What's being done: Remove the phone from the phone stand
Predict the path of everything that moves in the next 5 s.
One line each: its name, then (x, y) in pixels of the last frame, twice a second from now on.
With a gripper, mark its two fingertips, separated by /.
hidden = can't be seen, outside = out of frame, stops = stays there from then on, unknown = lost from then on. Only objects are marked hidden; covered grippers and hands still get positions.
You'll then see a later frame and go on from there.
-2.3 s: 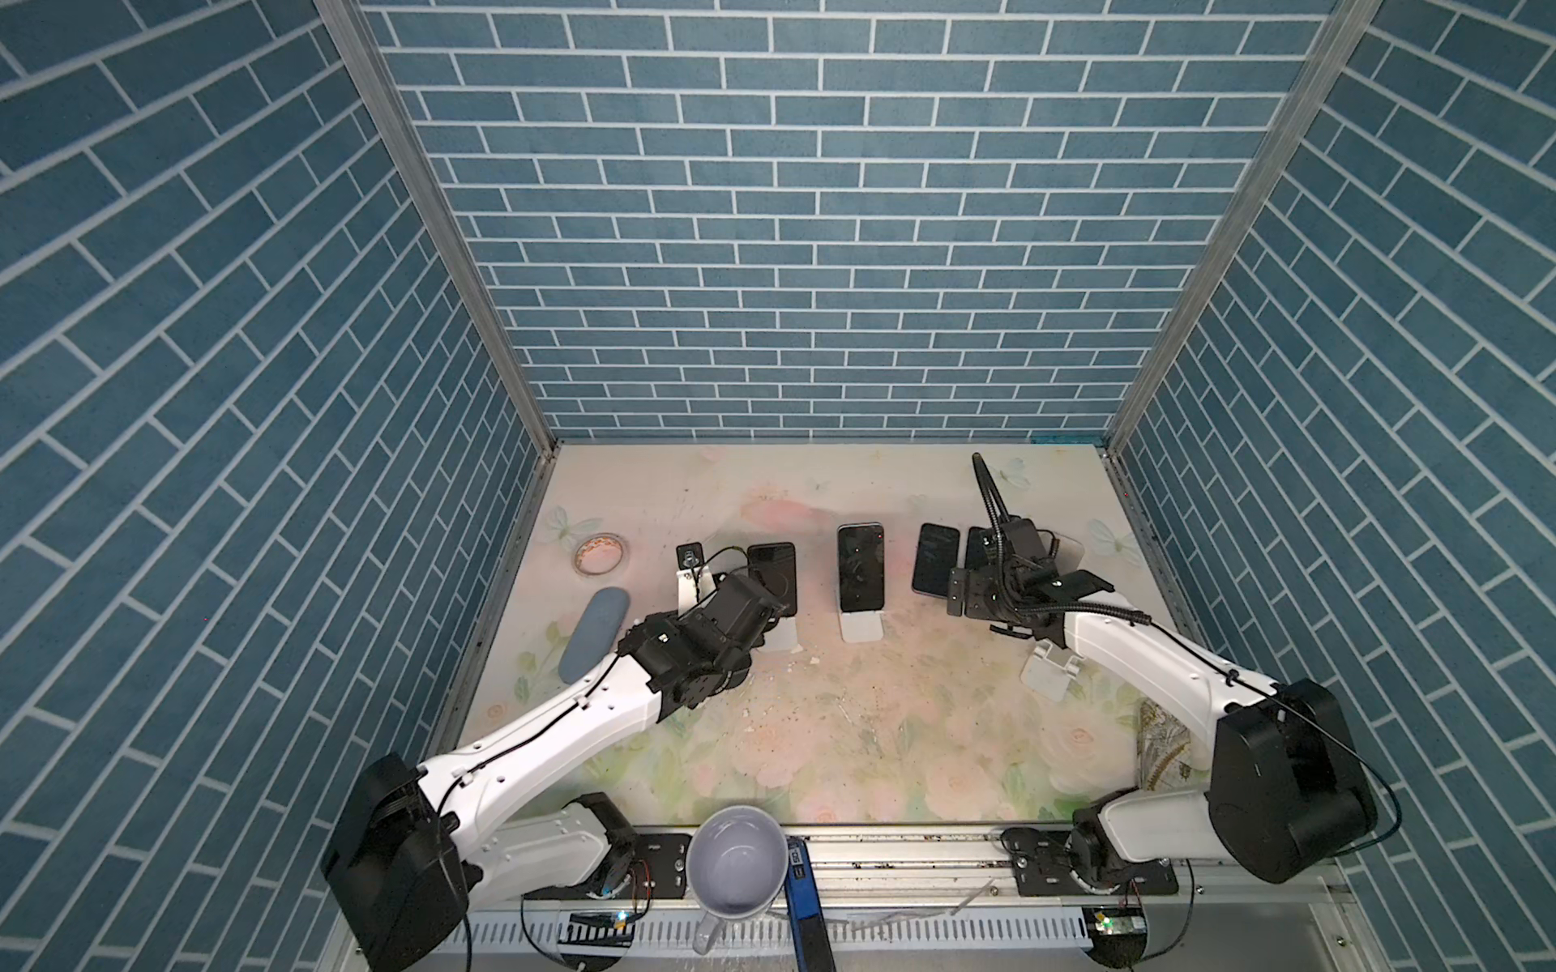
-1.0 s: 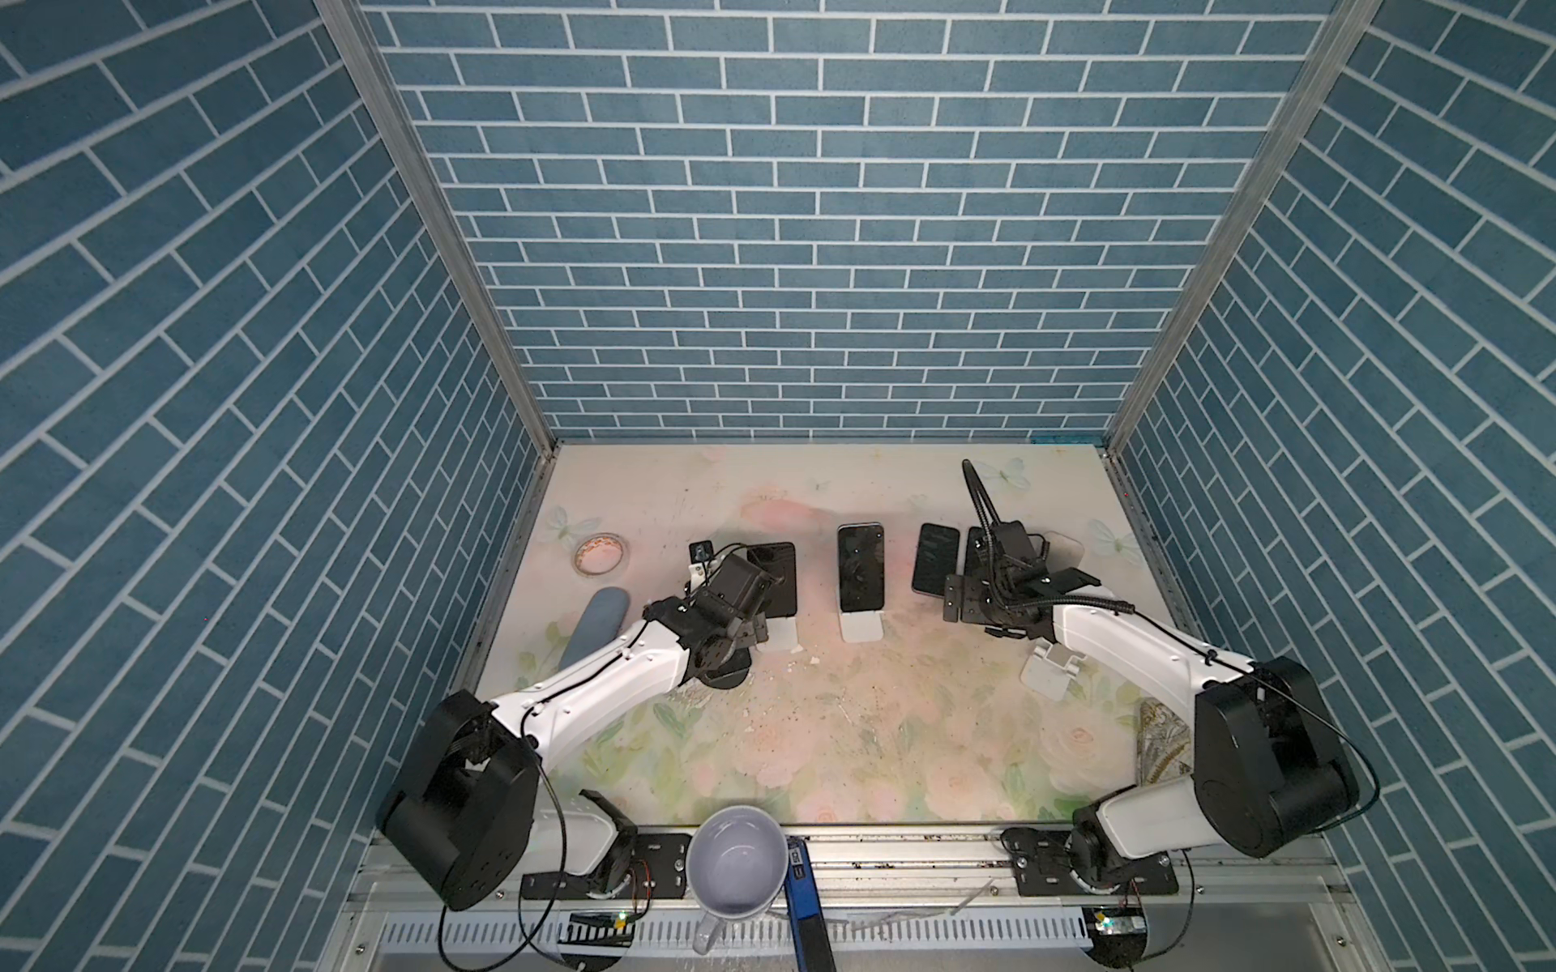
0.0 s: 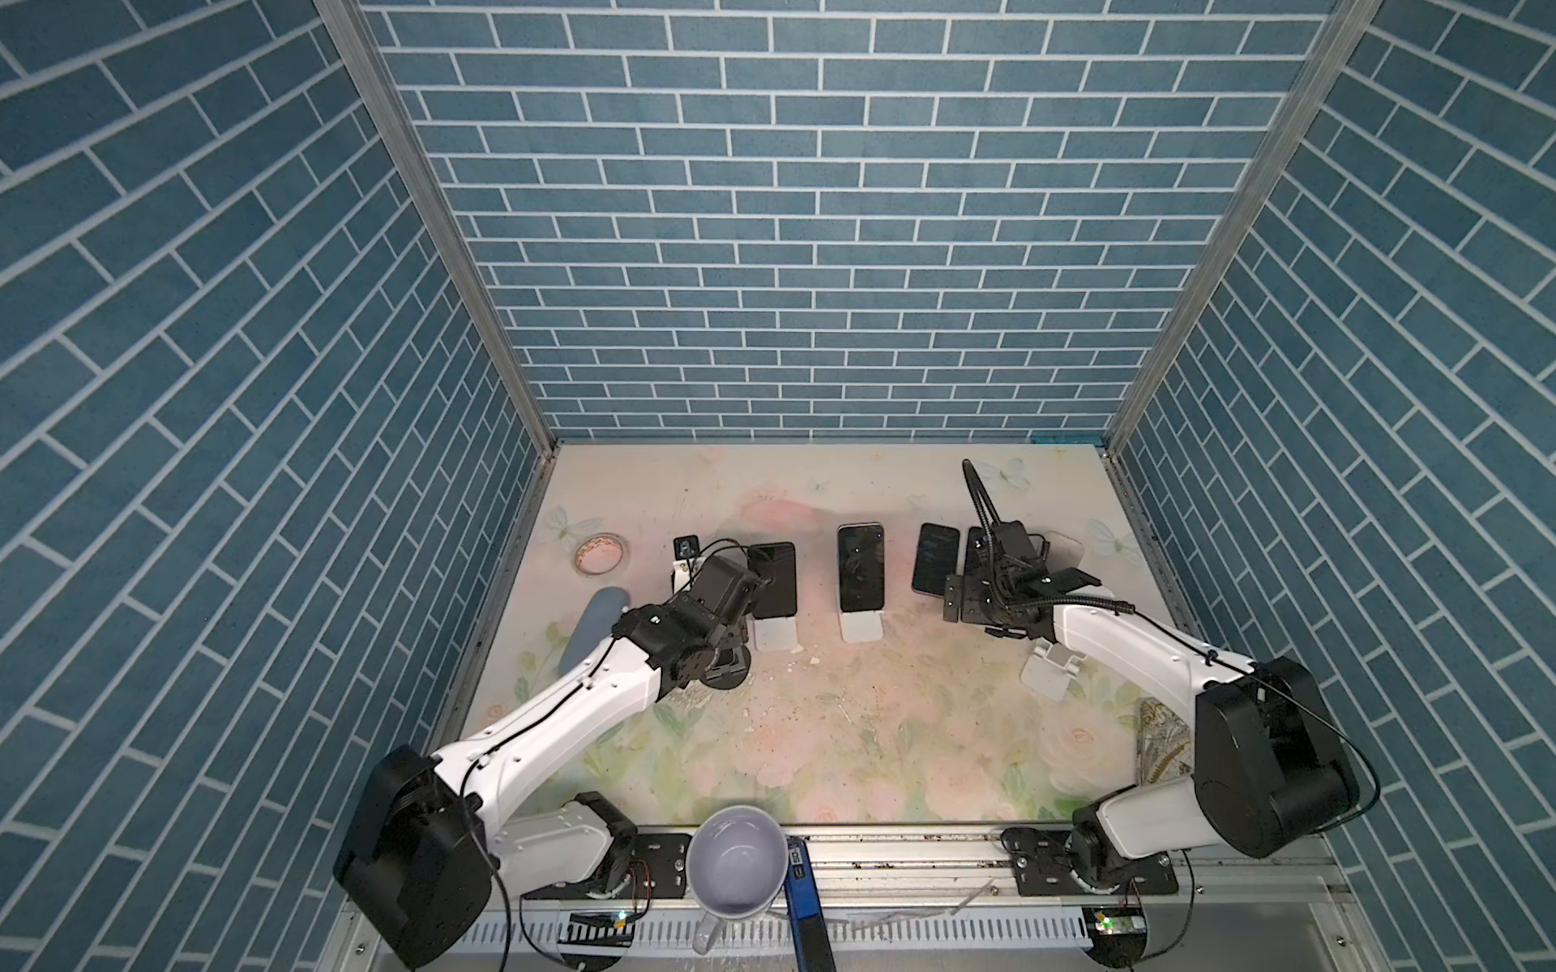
black smartphone: hidden hidden (791, 649) (805, 674) (813, 702) (817, 714) stops
robot's left gripper: (679, 617)/(728, 609) (714, 608)/(766, 606) (767, 630)/(817, 632) (783, 670)/(832, 670) (790, 700)/(838, 697) (794, 714)/(842, 710) (797, 717)/(845, 711) (797, 717)/(845, 711) (797, 716)/(846, 712) (797, 716)/(847, 712) (788, 707)/(851, 702)

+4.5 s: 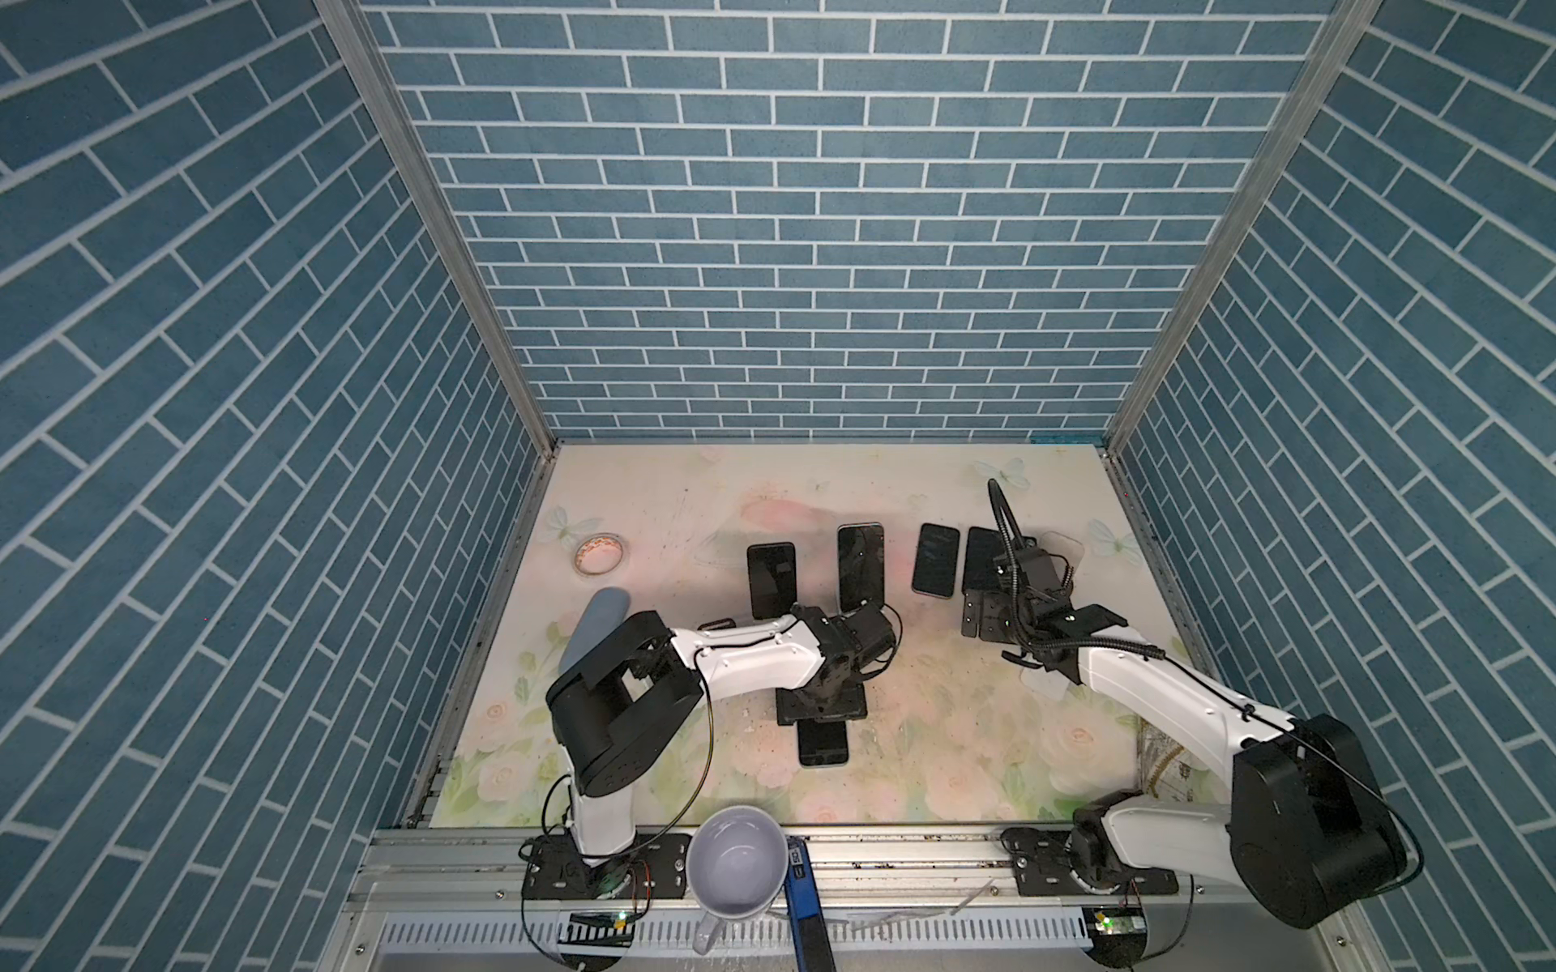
grey phone stand with round base: (720, 654) hidden hidden hidden (720, 654) (720, 654) (718, 652) hidden hidden hidden (693, 578)
robot's left gripper: (797, 716)/(847, 712) (788, 707)/(851, 702) (767, 650)/(835, 647) (674, 656)/(742, 638) (678, 654)/(741, 633) (691, 653)/(747, 636) (694, 655)/(732, 643) (671, 630)/(709, 617) (668, 587)/(705, 580) (672, 577)/(708, 572) (652, 575)/(712, 563)
robot's right gripper: (969, 608)/(1025, 615) (970, 610)/(1026, 617) (970, 610)/(1026, 618) (962, 596)/(1018, 604) (961, 596)/(1017, 603) (961, 596)/(1017, 602) (962, 597)/(1018, 603) (962, 598)/(1018, 604) (960, 592)/(1016, 598) (960, 589)/(1016, 596) (944, 574)/(1000, 581)

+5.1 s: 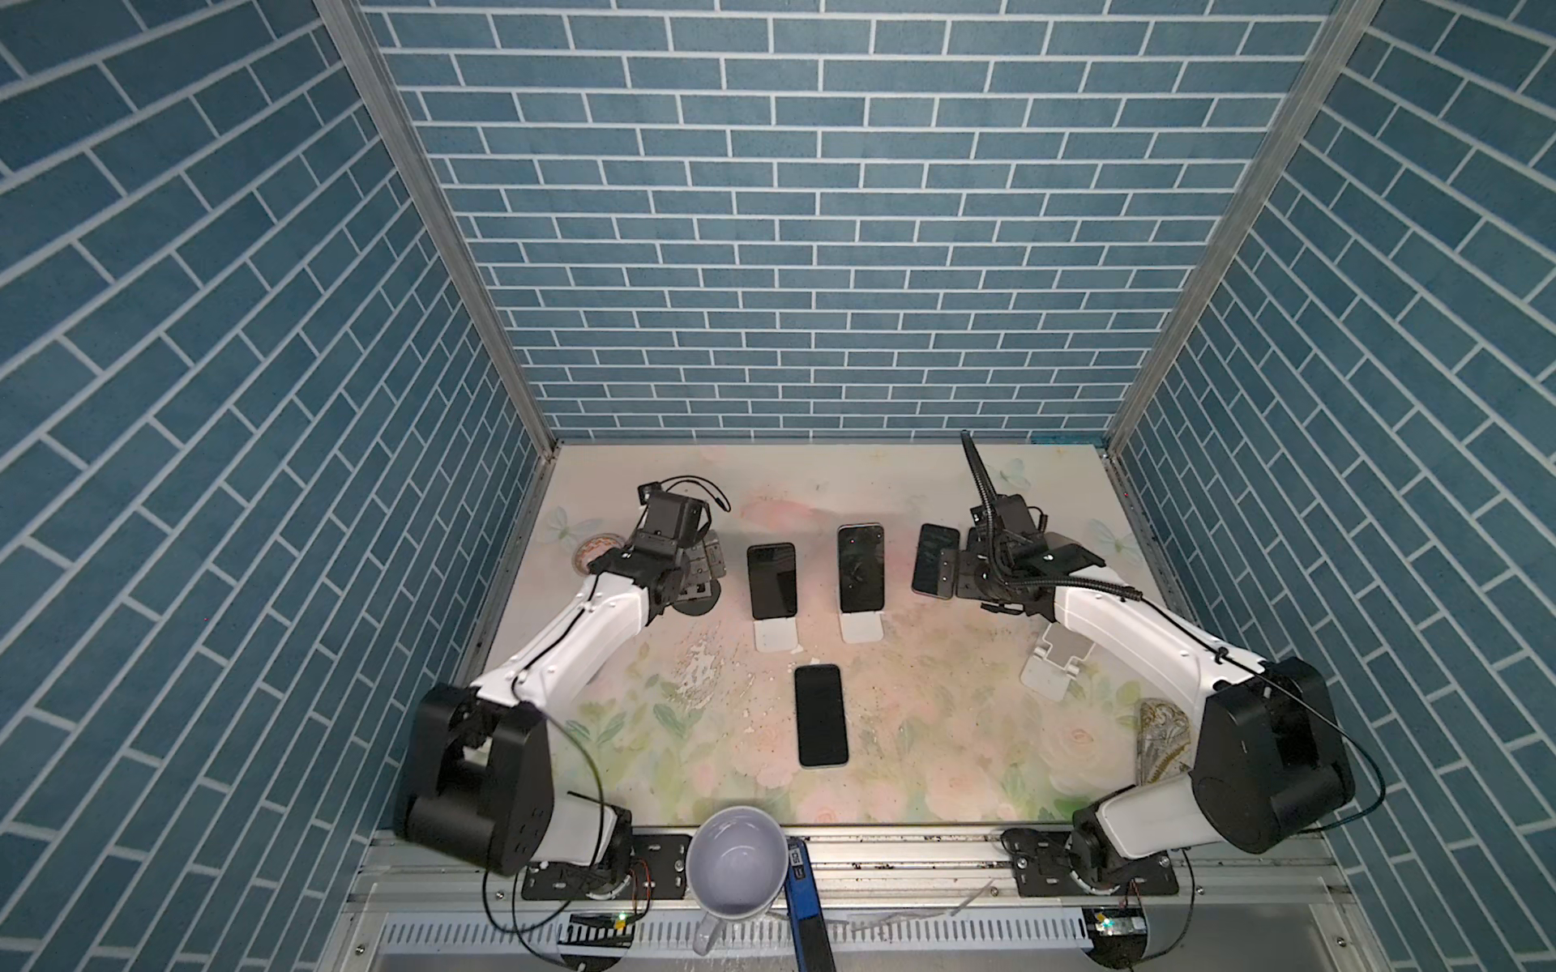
black smartphone: (861, 566) (861, 566) (861, 566) (861, 566) (861, 566) (861, 566) (870, 574) (879, 581) (885, 603) (887, 645) (885, 682)
robot's left gripper: (645, 567)/(706, 551) (652, 605)/(711, 582) (661, 607)/(717, 583) (661, 611)/(717, 587) (661, 613)/(718, 590) (661, 615)/(718, 593) stops
robot's right gripper: (941, 573)/(996, 579) (903, 576)/(957, 576) (847, 574)/(901, 567) (832, 572)/(886, 564) (832, 560)/(880, 557) (836, 564)/(877, 562) (837, 563)/(877, 561) (844, 556)/(886, 552) (870, 598)/(912, 594) (873, 640)/(915, 638) (858, 679)/(900, 676)

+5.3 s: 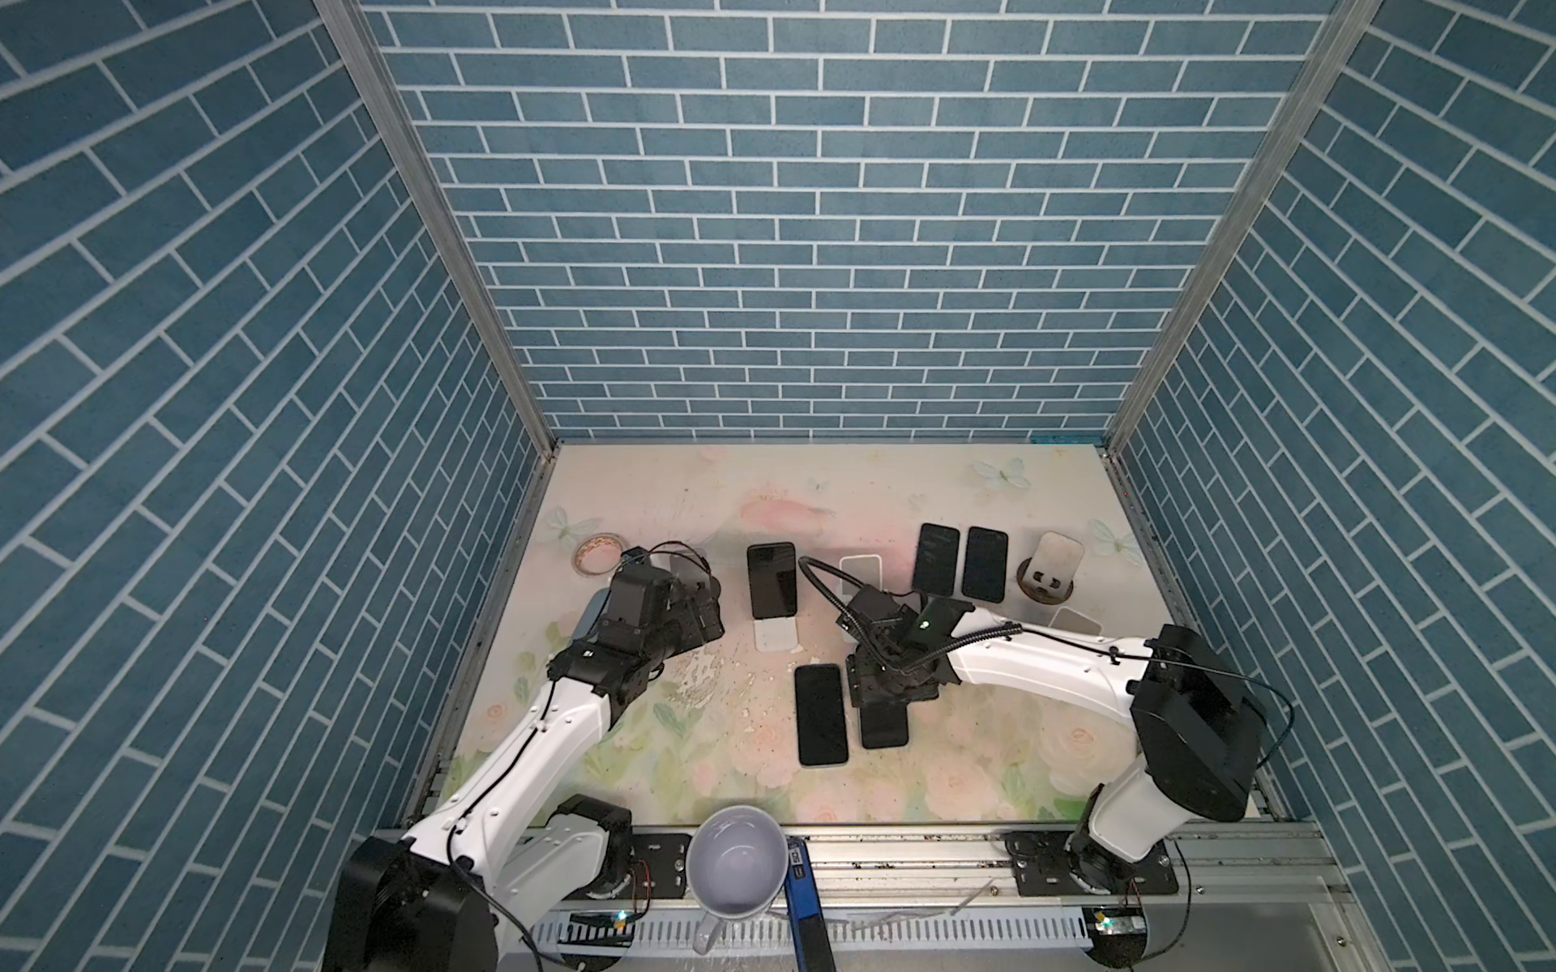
robot's right gripper: (854, 694)/(896, 691) (857, 710)/(899, 706) (857, 718)/(899, 713) (854, 716)/(896, 711) (851, 713)/(893, 709) (849, 713)/(894, 708) (848, 708)/(896, 702) (836, 667)/(883, 655) (848, 608)/(899, 600) (835, 575)/(884, 569) (831, 571)/(878, 565)

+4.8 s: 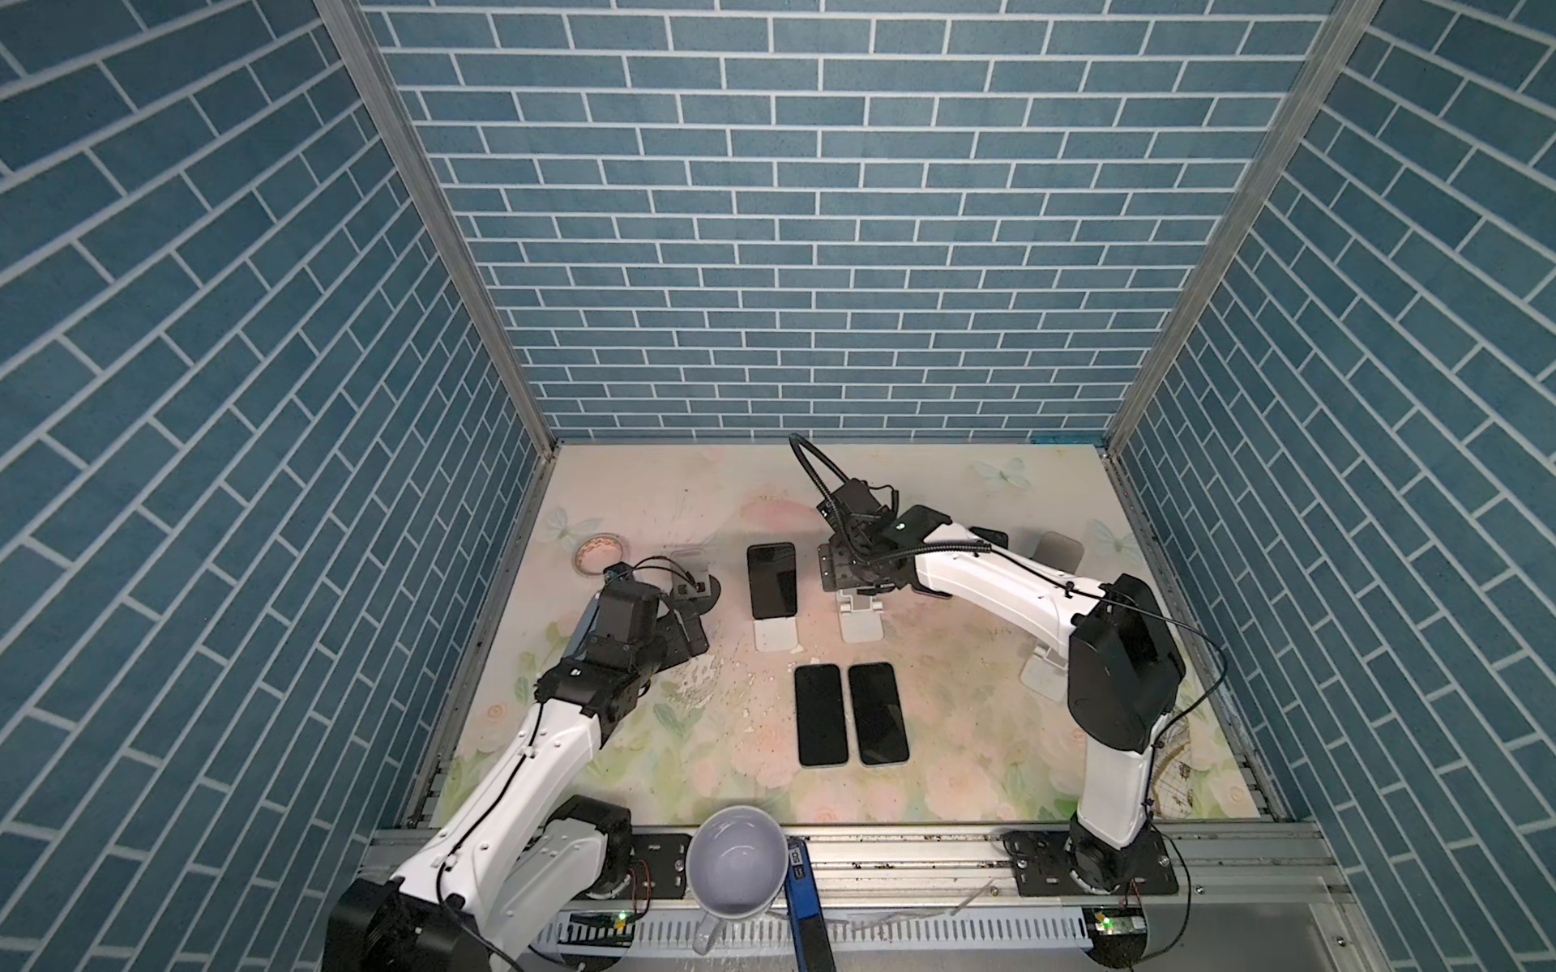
white phone stand: (861, 598) (861, 598) (857, 588) (829, 556) (818, 549) stops
robot's left gripper: (639, 641)/(698, 619) (635, 644)/(695, 621) (634, 645)/(693, 622) (628, 648)/(688, 624) (617, 656)/(679, 632) (616, 657)/(679, 634) (616, 656)/(678, 632) (622, 656)/(683, 631) (627, 648)/(689, 626) (680, 620)/(744, 609) (713, 580)/(777, 576)
robot's right gripper: (830, 569)/(879, 563) (835, 568)/(873, 564) (836, 560)/(871, 556) (810, 521)/(844, 517) (795, 520)/(827, 515) (788, 520)/(830, 513) (803, 488)/(849, 482) (828, 531)/(874, 525) (852, 551)/(899, 548) (881, 566)/(929, 566) (902, 573)/(951, 575)

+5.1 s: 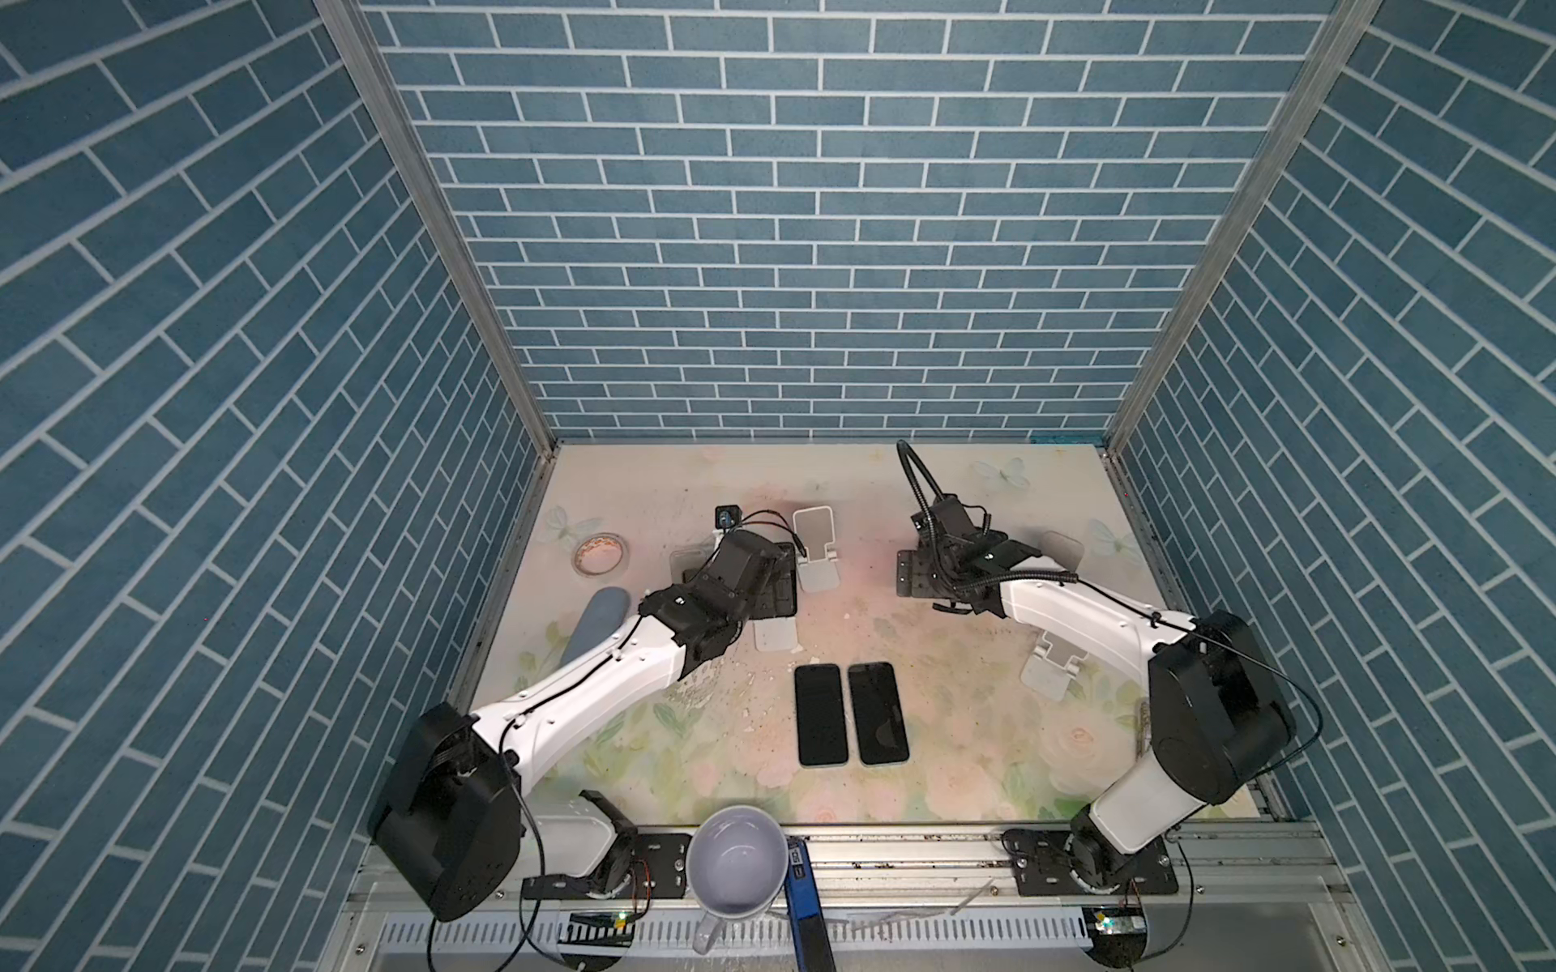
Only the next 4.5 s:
black smartphone: (771, 578) hidden hidden hidden hidden (768, 598) (763, 627) (761, 668) (759, 695) (763, 716)
robot's left gripper: (716, 578)/(780, 574) (736, 568)/(799, 568) (745, 565)/(807, 564) (753, 566)/(799, 564) (755, 563)/(802, 563) (748, 572)/(797, 573) (736, 608)/(786, 605) (737, 646)/(785, 642) (734, 673)/(783, 670) (738, 691)/(786, 686)

